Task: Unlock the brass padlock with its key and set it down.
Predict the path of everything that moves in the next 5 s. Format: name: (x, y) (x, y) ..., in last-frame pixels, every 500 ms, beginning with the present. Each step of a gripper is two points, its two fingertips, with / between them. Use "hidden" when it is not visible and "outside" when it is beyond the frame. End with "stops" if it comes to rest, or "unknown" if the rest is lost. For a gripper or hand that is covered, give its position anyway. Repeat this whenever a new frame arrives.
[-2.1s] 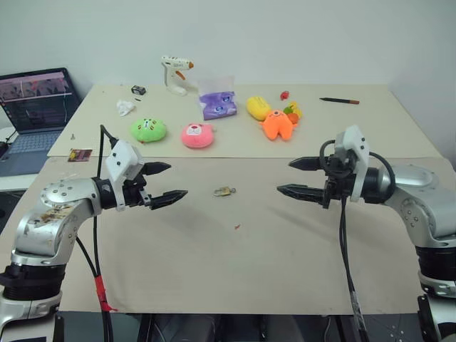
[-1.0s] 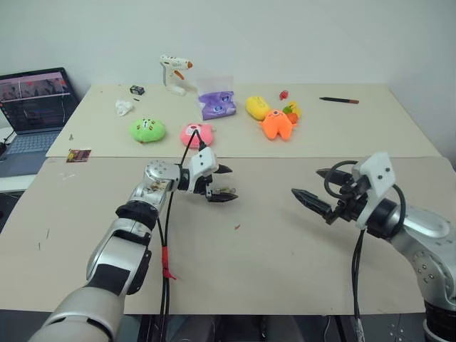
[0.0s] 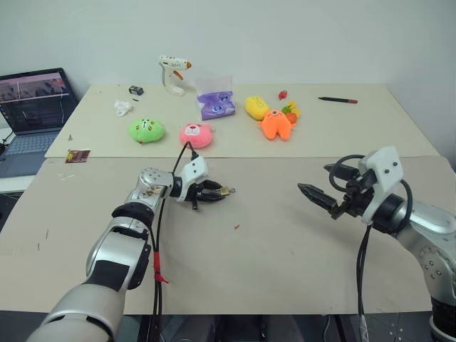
brass padlock: (222, 192) (218, 204) (213, 219) (200, 242) (203, 254) (206, 265) (206, 274) (204, 277) (208, 250) (220, 241) (230, 234)
small silver key: (232, 190) (230, 200) (226, 212) (217, 234) (220, 247) (222, 259) (221, 267) (220, 269) (223, 243) (235, 234) (245, 227)
left gripper: (223, 187)/(226, 197) (219, 200)/(221, 208) (215, 216)/(215, 222) (203, 240)/(202, 247) (206, 251)/(205, 258) (209, 263)/(208, 269) (208, 272)/(207, 278) (207, 275)/(206, 280) (213, 248)/(211, 252) (224, 239)/(223, 243) (234, 232)/(233, 236)
right gripper: (323, 167)/(297, 185) (301, 177)/(283, 203) (273, 189)/(264, 227) (254, 205)/(253, 249) (243, 218)/(242, 257) (233, 231)/(232, 264) (227, 247)/(225, 265) (227, 257)/(227, 267) (230, 257)/(229, 268) (242, 243)/(241, 252) (252, 229)/(251, 237)

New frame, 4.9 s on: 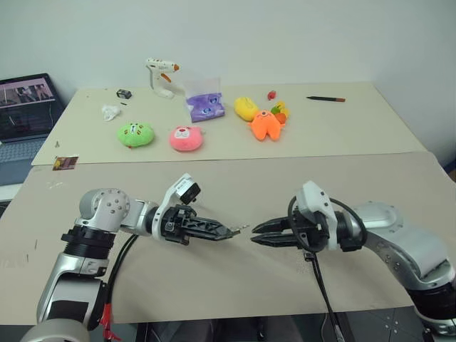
brass padlock: (230, 234) (232, 234) (232, 234) (231, 238) (231, 238) (231, 240) (231, 244) stops
small silver key: (244, 227) (246, 227) (248, 227) (246, 230) (246, 232) (245, 234) (246, 238) stops
left gripper: (234, 232)/(232, 237) (235, 232)/(234, 236) (236, 232)/(234, 237) (234, 236)/(233, 240) (234, 237)/(233, 241) (233, 239)/(232, 243) (233, 242)/(232, 247) (235, 244)/(233, 248) stops
right gripper: (252, 231)/(250, 239) (256, 222)/(255, 230) (253, 222)/(253, 231) (249, 224)/(249, 233) (246, 229)/(245, 235) (244, 233)/(243, 236) (244, 233)/(244, 241) (242, 231)/(243, 246) (232, 232)/(233, 249) (234, 238)/(234, 254) (235, 238)/(235, 252)

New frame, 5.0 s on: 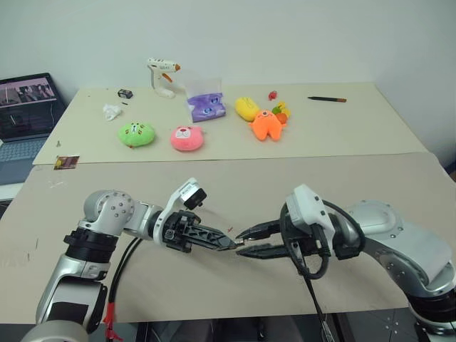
brass padlock: (234, 245) (232, 245) (228, 244) (241, 228) (256, 199) (251, 202) (248, 205) (250, 204) (254, 194) (256, 195) (266, 201)
small silver key: (249, 239) (247, 242) (247, 240) (259, 226) (274, 198) (270, 201) (266, 204) (269, 202) (272, 194) (273, 196) (282, 203)
left gripper: (237, 244)/(236, 248) (234, 244)/(233, 249) (236, 237)/(231, 244) (229, 188)/(237, 197) (237, 195)/(239, 205) (243, 198)/(243, 206) (249, 199)/(247, 204) (250, 197)/(249, 202) (252, 199)/(251, 203) (249, 201)/(248, 205) (235, 207)/(235, 213)
right gripper: (235, 238)/(235, 252) (234, 239)/(234, 250) (236, 239)/(234, 250) (248, 224)/(246, 234) (264, 196)/(261, 206) (260, 199)/(256, 209) (256, 202)/(253, 212) (258, 199)/(255, 210) (261, 191)/(258, 202) (263, 194)/(260, 204) (273, 200)/(270, 208)

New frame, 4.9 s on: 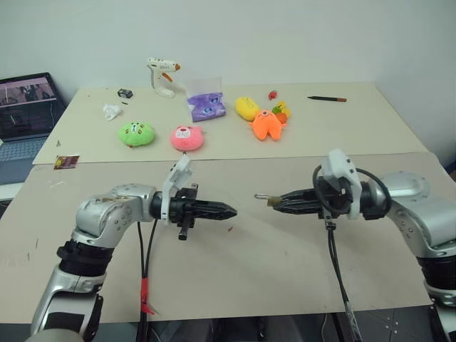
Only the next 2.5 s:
brass padlock: (269, 199) (256, 206) (243, 212) (241, 221) stops
small silver key: (284, 202) (271, 208) (257, 215) (254, 222) stops
left gripper: (237, 211)/(237, 214) (224, 192)/(230, 211) (211, 173)/(223, 207) (208, 174)/(221, 209) (203, 174)/(215, 207) (198, 175)/(210, 206)
right gripper: (276, 199)/(273, 207) (262, 206)/(260, 213) (249, 213)/(247, 219) (261, 212)/(257, 223) (285, 196)/(278, 216) (310, 180)/(299, 209)

